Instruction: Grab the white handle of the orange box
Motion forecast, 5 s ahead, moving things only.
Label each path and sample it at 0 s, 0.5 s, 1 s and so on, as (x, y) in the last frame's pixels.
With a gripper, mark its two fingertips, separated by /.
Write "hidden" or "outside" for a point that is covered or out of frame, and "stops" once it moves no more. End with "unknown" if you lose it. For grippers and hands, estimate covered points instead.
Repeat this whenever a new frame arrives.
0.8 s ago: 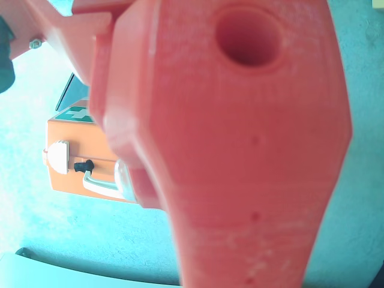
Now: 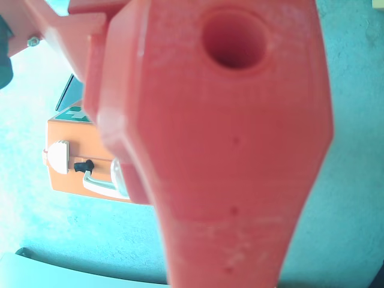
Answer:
orange first aid box with white handle: (142, 156) (142, 156) (141, 157) (141, 159) (140, 163) (141, 159) (142, 156) (142, 156) (142, 156) (141, 167) (142, 178)
red robot gripper: outside (98, 205)/(106, 193) (107, 207)/(114, 191) (118, 209)/(125, 189) (127, 214)/(133, 190) (114, 213)/(121, 190) (107, 213)/(115, 190) (126, 217)/(132, 192) (143, 222)/(148, 195) (135, 218)/(146, 202) (121, 221)/(136, 217)

